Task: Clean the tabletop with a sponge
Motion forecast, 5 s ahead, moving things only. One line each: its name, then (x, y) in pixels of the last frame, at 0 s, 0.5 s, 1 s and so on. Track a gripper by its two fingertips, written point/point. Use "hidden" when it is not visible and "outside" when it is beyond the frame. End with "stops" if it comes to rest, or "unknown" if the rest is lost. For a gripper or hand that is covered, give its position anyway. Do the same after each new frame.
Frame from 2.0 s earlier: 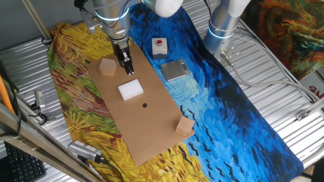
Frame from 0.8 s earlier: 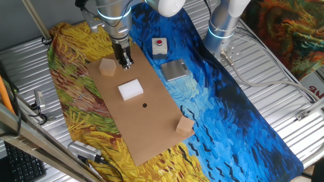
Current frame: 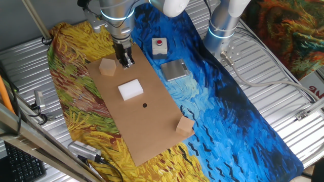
gripper: (125, 68)/(125, 68) (125, 66)/(125, 66) (124, 66)/(124, 66) (124, 66)/(124, 66) (124, 66)/(124, 66) (124, 66)/(124, 66) (124, 66)/(124, 66) (125, 69)/(125, 69) (124, 74)/(124, 74) (125, 81)/(125, 81) (127, 82)/(127, 82)

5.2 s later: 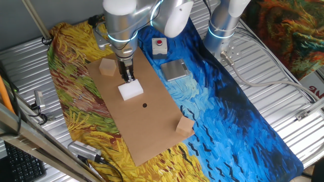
gripper: (127, 83)/(127, 83) (127, 84)/(127, 84) (128, 86)/(128, 86) (128, 87)/(128, 86) (128, 87)/(127, 85) (131, 91)/(125, 81) (132, 93)/(123, 78) stops

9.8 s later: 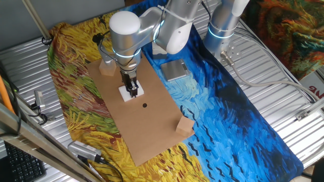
white sponge: (132, 91) (132, 93) (132, 94) (132, 95) (133, 96) (134, 97) (136, 99) stops
gripper: (132, 97)/(127, 88) (132, 98)/(127, 89) (133, 100)/(128, 90) (133, 101)/(129, 91) (134, 102)/(130, 92) (135, 103)/(131, 93) (137, 105)/(132, 95) (138, 106)/(133, 97) stops

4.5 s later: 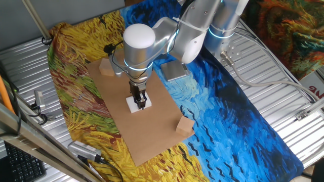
white sponge: (139, 102) (136, 101) (134, 100) (131, 99) (129, 98) (127, 97) (124, 97) (122, 96) (119, 95) (117, 94) (115, 93)
gripper: (140, 108)/(135, 98) (139, 108)/(135, 98) (139, 108)/(135, 98) (137, 108)/(132, 98) (131, 108)/(126, 98) (121, 106)/(116, 96) (108, 102)/(103, 92) (96, 95)/(92, 86) (88, 89)/(84, 80) (84, 85)/(80, 76) (83, 84)/(79, 75)

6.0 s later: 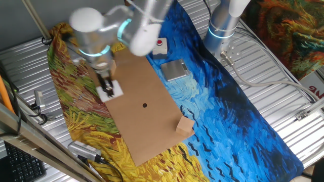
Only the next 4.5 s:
white sponge: (110, 91) (128, 99) (137, 102) stops
gripper: (113, 98)/(108, 88) (133, 106)/(128, 96) (140, 108)/(135, 98) stops

